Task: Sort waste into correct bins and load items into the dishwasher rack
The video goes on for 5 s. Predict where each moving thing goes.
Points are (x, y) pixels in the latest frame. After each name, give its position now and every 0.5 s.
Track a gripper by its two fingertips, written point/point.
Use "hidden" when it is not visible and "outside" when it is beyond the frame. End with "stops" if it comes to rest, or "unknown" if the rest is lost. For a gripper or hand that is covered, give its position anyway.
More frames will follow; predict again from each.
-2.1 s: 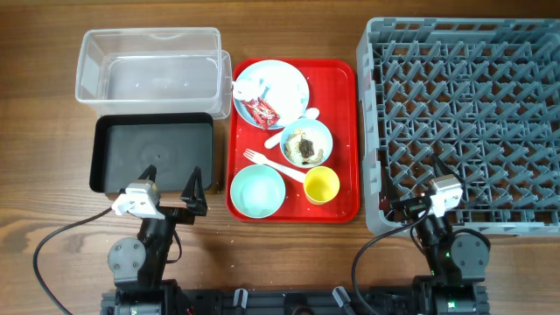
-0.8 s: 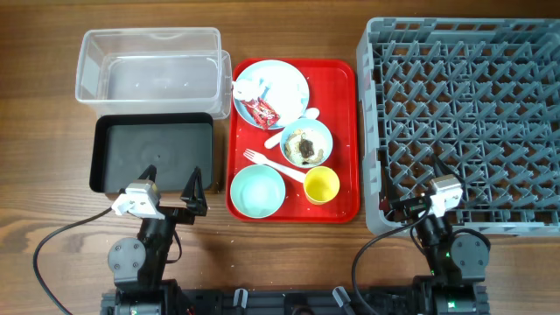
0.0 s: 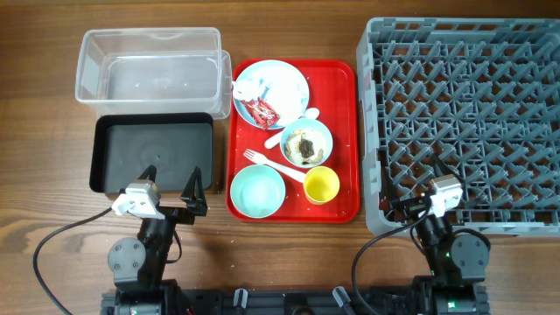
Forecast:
red wrapper: (261, 112) (261, 112) (261, 112) (261, 112) (261, 112) (261, 112) (261, 112) (261, 112) (263, 113) (267, 114) (251, 77)
large crumpled white napkin: (283, 94) (283, 94) (283, 94) (283, 94) (283, 94) (283, 94) (283, 94) (284, 98) (285, 102) (284, 105) (273, 62)
robot's left gripper: (155, 166)/(197, 168) (155, 166)/(197, 168) (155, 166)/(197, 168) (155, 166)/(197, 168) (151, 166)/(194, 167) (145, 132)/(192, 138) (207, 55)/(255, 57) (245, 57)/(290, 54) (253, 93)/(291, 87) (263, 100)/(278, 98) (268, 68)/(268, 68)
robot's right gripper: (385, 164)/(430, 156) (385, 164)/(430, 156) (385, 164)/(430, 156) (385, 164)/(430, 156) (385, 164)/(431, 155) (399, 156)/(449, 143) (389, 100)/(438, 88) (368, 106)/(408, 105) (404, 111)/(454, 112) (401, 113)/(450, 117) (401, 113)/(450, 117)

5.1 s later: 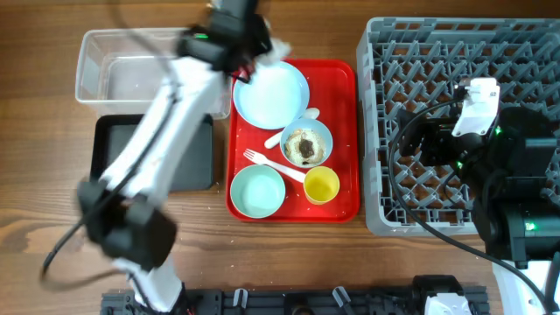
red wrapper: (247, 67) (151, 82) (149, 84) (146, 85) (144, 87) (144, 87) (144, 87) (144, 87) (144, 87) hidden (144, 87)
large crumpled white napkin: (270, 51) (173, 70) (177, 74) (181, 78) (184, 81) (184, 81) (184, 81) (184, 81) (184, 81) hidden (184, 81)
light blue bowl: (306, 143) (306, 143) (306, 143) (306, 143) (306, 143) (306, 143) (306, 143) (273, 140) (241, 137) (205, 134) (187, 144)
rice and food scraps: (304, 146) (304, 146) (304, 146) (304, 146) (304, 146) (304, 146) (304, 146) (272, 143) (240, 140) (203, 136) (177, 149)
robot's left gripper: (248, 34)/(248, 34) (148, 64)/(160, 56) (171, 75)/(207, 59) (273, 110)/(304, 109) (324, 126)/(351, 129) (322, 137)/(340, 138) (327, 138)/(333, 139) (327, 138)/(327, 138) (289, 121)/(289, 121) (232, 122)/(232, 122) (197, 137)/(197, 137)
robot's right gripper: (401, 113)/(450, 117) (397, 112)/(445, 117) (396, 112)/(444, 117) (393, 112)/(440, 117) (472, 100)/(511, 129) (467, 107)/(507, 135) stops

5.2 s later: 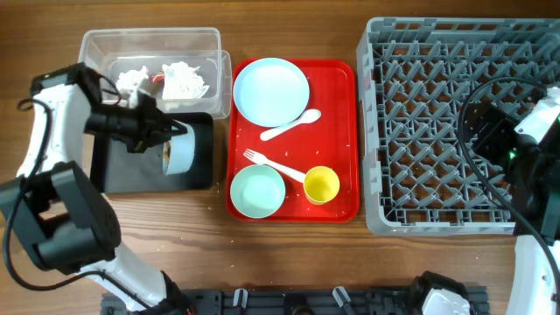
light blue bowl: (179, 148) (158, 138) (150, 129) (152, 129) (167, 123) (177, 112) (155, 123) (194, 113) (264, 101) (299, 114) (325, 132)
rice and food scraps: (167, 154) (148, 161) (145, 168) stops
robot's left gripper: (187, 131)/(187, 131) (151, 123)/(151, 123) (136, 107)/(136, 107) (134, 106)/(134, 106) (153, 103)/(153, 103) (225, 106)/(225, 106) (152, 106)/(152, 106) (151, 97)/(151, 97) (275, 88)/(275, 88) (338, 139)/(338, 139) (319, 140)/(332, 145)

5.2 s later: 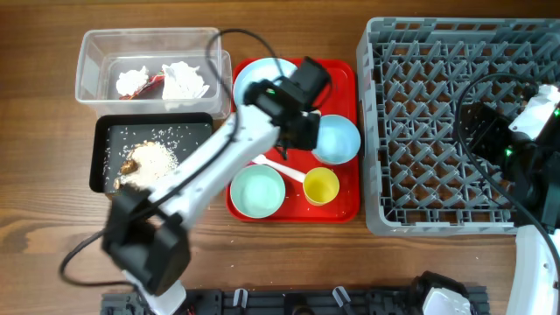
yellow cup: (321, 186) (321, 186) (321, 186) (317, 144) (313, 103) (311, 104) (359, 86) (397, 71) (409, 70) (410, 104) (410, 153)
robot's left gripper: (292, 138)/(309, 141) (290, 167)/(307, 168) (300, 177)/(312, 178) (307, 159)/(307, 159) (297, 108)/(297, 108) (297, 108)/(297, 108) (296, 110)/(298, 104) (269, 110)/(282, 104) (238, 116)/(255, 111) stops
robot's right gripper: (459, 111)/(498, 137) (459, 112)/(498, 137) (458, 112)/(498, 137) (435, 109)/(470, 129) (342, 110)/(355, 94) (310, 116)/(317, 100) (330, 97)/(338, 90) (417, 63)/(444, 74) (396, 80)/(422, 89) (405, 110)/(434, 119) (405, 155)/(436, 163)

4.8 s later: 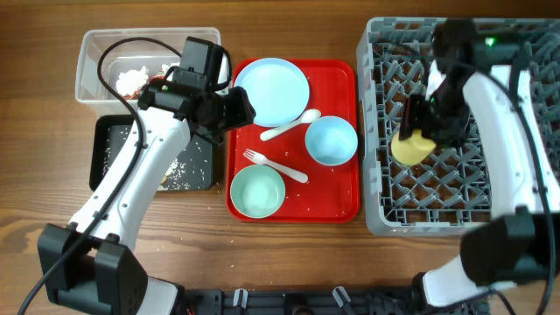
light blue bowl: (332, 140) (332, 140) (332, 140) (332, 140) (332, 140) (332, 140) (321, 155) (320, 121) (432, 9) (416, 34) (400, 60)
yellow cup: (413, 145) (404, 164) stops
robot's left gripper: (236, 119)/(254, 114) (236, 120)/(254, 115) (235, 120)/(254, 115) (234, 120)/(252, 115) (224, 118)/(245, 113) (219, 119)/(248, 112) (216, 120)/(252, 111) stops
robot's right gripper: (407, 141)/(438, 149) (398, 167)/(427, 174) (395, 141)/(437, 153) (346, 125)/(379, 128) (344, 151)/(361, 158) (345, 159)/(358, 164) (350, 163)/(350, 163) (352, 125)/(353, 125) (446, 14)/(447, 14) (430, 33)/(430, 33) (381, 43)/(395, 33)

